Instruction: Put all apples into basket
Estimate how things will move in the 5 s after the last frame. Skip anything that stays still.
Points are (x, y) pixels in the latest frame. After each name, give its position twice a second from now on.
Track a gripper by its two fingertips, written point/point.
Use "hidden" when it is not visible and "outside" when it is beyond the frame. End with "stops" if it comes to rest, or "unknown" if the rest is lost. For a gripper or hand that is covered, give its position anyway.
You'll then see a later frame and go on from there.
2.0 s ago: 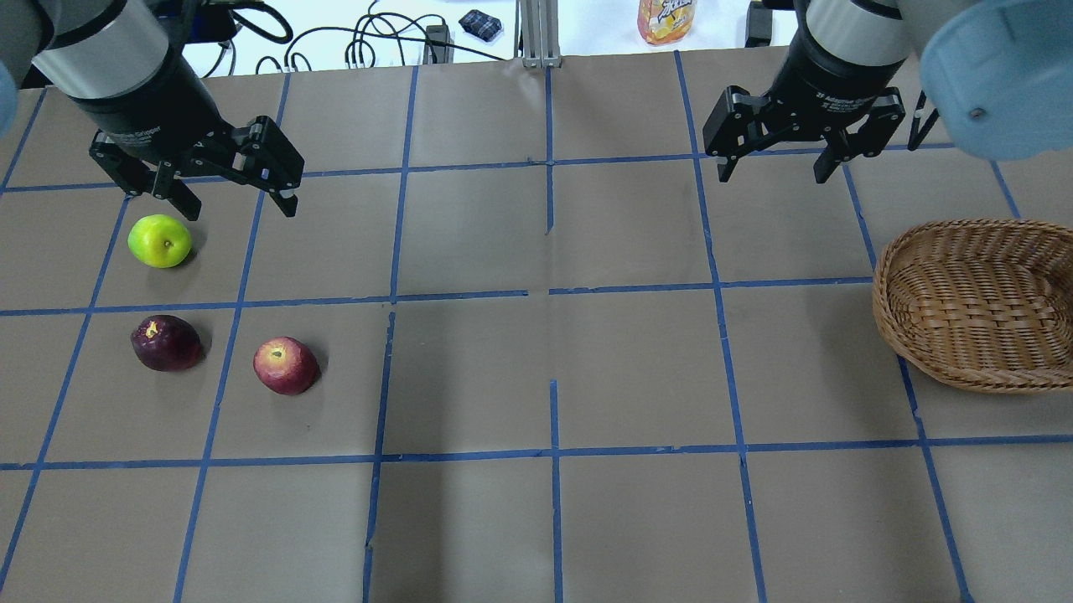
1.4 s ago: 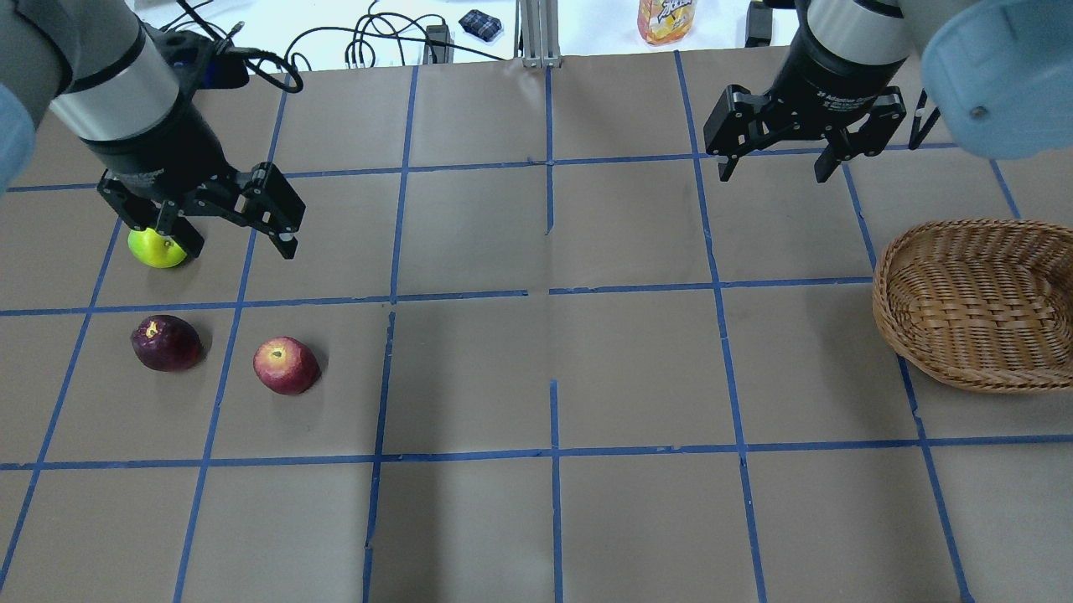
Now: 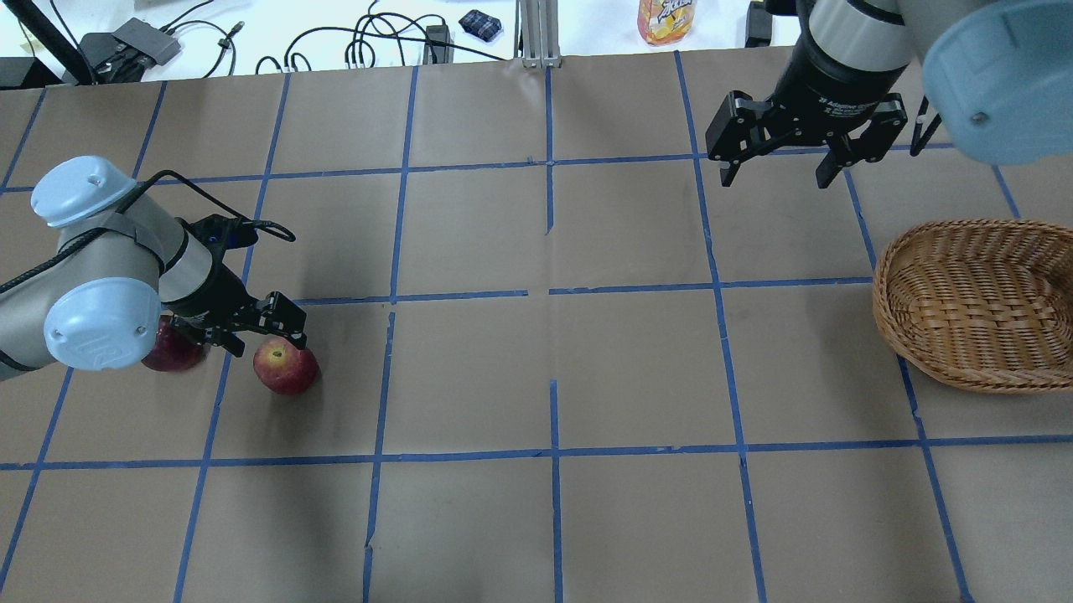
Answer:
red apple: (285, 365) (283, 366) (307, 359) (397, 333) (487, 307) (542, 286) stops
robot's left gripper: (244, 351)/(302, 344) (251, 362)/(307, 357) (260, 367)/(311, 363) (344, 312)/(392, 313) (492, 288)/(540, 288) (518, 283)/(568, 278) (420, 232)/(477, 229) (188, 257)/(246, 264) (124, 310)/(176, 314) (144, 333)/(193, 336) (148, 333)/(193, 335)
robot's right gripper: (727, 179)/(815, 182) (727, 178)/(814, 180) (727, 176)/(815, 179) (727, 177)/(815, 179) (726, 179)/(813, 181) (726, 179)/(813, 181) (726, 177)/(813, 179) (726, 179)/(813, 181) (689, 180)/(772, 182) (568, 205)/(636, 204) (526, 252)/(587, 249)

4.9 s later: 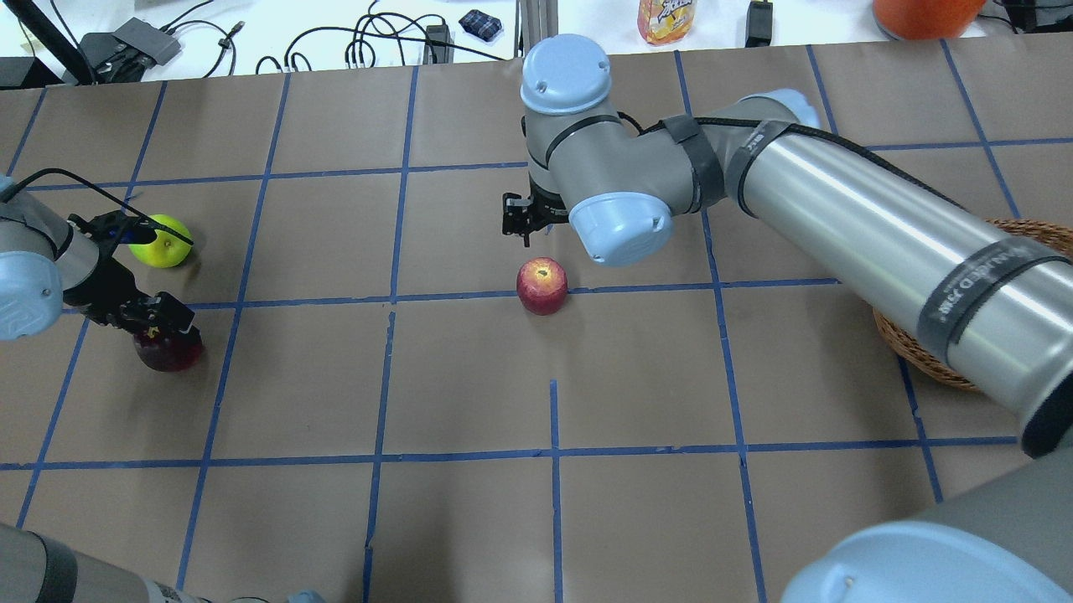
red apple: (542, 286) (542, 286) (548, 277) (555, 266) (659, 253) (834, 238) (993, 242) (1030, 275) (1034, 285) stops
dark purple apple: (166, 343) (141, 321) (175, 307) (219, 294) (301, 282) (412, 271) (509, 258) (538, 257) stops
robot's left gripper: (148, 334)/(195, 337) (125, 314)/(169, 319) (164, 273)/(213, 277) (208, 275)/(258, 274) (234, 277)/(284, 274) (370, 259)/(419, 251) (485, 254)/(530, 243) (520, 250)/(564, 237) (508, 256)/(557, 243) (386, 232)/(447, 226) (241, 248)/(302, 250)
robot's right gripper: (531, 240)/(593, 238) (519, 267)/(578, 264) (515, 277)/(570, 274) (516, 277)/(562, 273) (607, 215)/(656, 208) (799, 202)/(851, 191) (957, 238)/(1008, 227) (1016, 271)/(1065, 261) (1018, 271)/outside (907, 230)/(970, 214) (718, 215)/(781, 204)

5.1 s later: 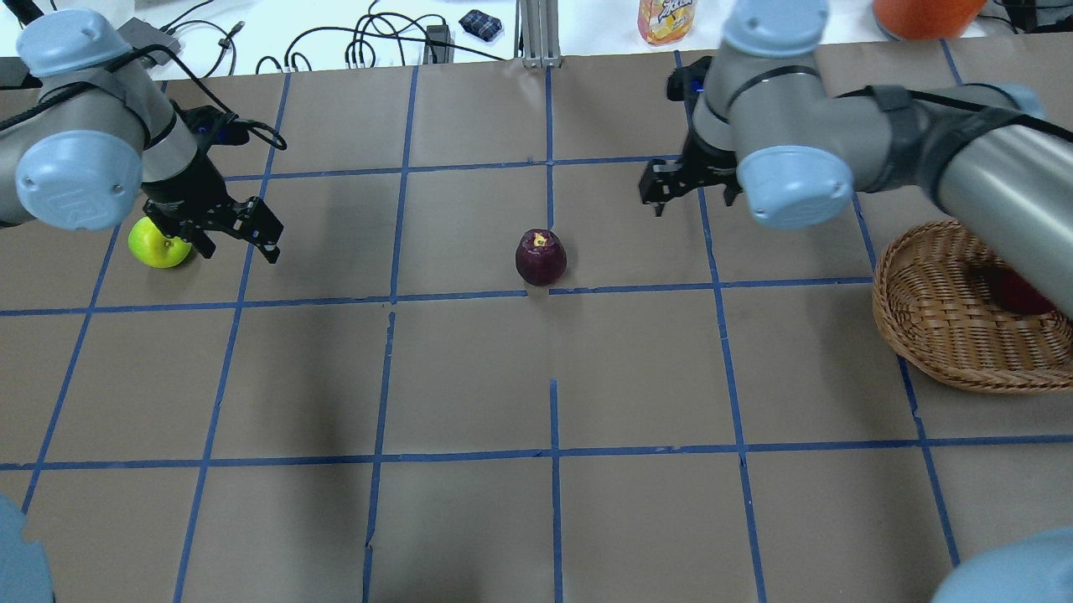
dark purple apple: (540, 258) (540, 258) (540, 258) (554, 254) (605, 214) (784, 178) (948, 213) (986, 264) (937, 322) stops
green apple: (159, 241) (159, 241) (159, 241) (159, 241) (159, 241) (158, 241) (155, 236) (168, 225) (257, 220) (380, 228) (445, 241)
robot's left gripper: (215, 253)/(274, 257) (137, 241)/(192, 253) (99, 218)/(152, 231) (98, 212)/(147, 225) (116, 215)/(160, 227) (124, 233)/(165, 242) (131, 242)/(167, 249) (143, 229)/(176, 231) (229, 226)/(268, 225) (355, 235)/(401, 230) (431, 248)/(477, 235)
robot's right gripper: (661, 210)/(725, 201) (520, 218)/(580, 213) (511, 244)/(568, 238) (526, 265)/(575, 258) (584, 221)/(635, 213) (757, 185)/(811, 172) (938, 224)/(989, 207) (970, 268)/(1026, 249) (971, 256)/(1033, 236) (843, 224)/(909, 210) (720, 229)/(788, 222)

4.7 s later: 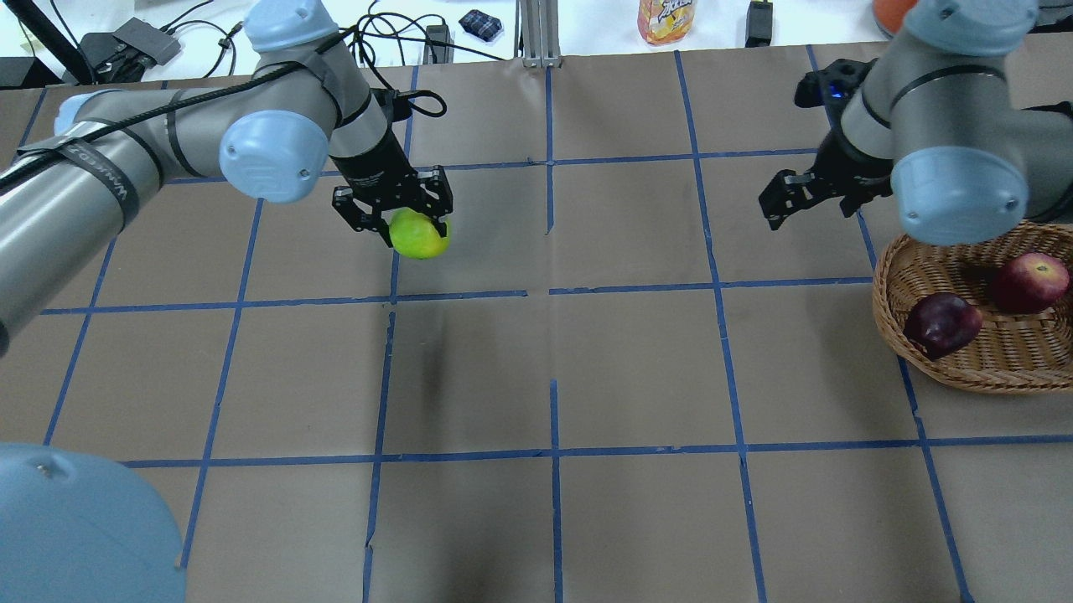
green apple: (419, 233) (464, 247) (507, 255) (535, 257) (544, 255) (541, 256) (547, 257) (577, 237) (608, 217) (700, 216) (876, 238)
robot's left gripper: (396, 242)/(442, 233) (442, 255)/(487, 242) (489, 268)/(529, 247) (503, 260)/(550, 230) (429, 225)/(484, 200) (299, 211)/(371, 205) (211, 215)/(298, 219) (206, 199)/(294, 203) stops
robot's right gripper: (774, 223)/(841, 212) (700, 232)/(767, 227) (687, 234)/(753, 230) (660, 224)/(726, 221) (597, 214)/(662, 211) (522, 236)/(584, 231) (506, 248)/(564, 241) (507, 266)/(560, 257) (535, 249)/(583, 237) (671, 196)/(723, 183) (862, 223)/(915, 207)

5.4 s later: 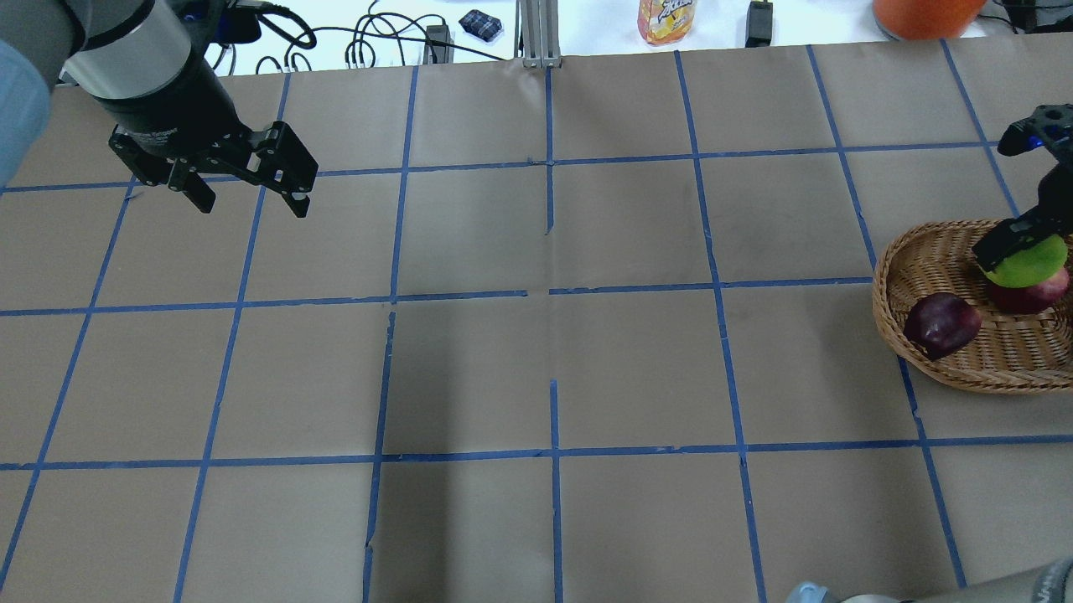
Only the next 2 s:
green apple: (1026, 258) (1001, 279) (982, 295) stops
robot's right gripper: (979, 265)/(1029, 246) (991, 279)/(1046, 257) (1006, 246)/(1071, 223) (900, 181)/(984, 170) (750, 168)/(839, 162)

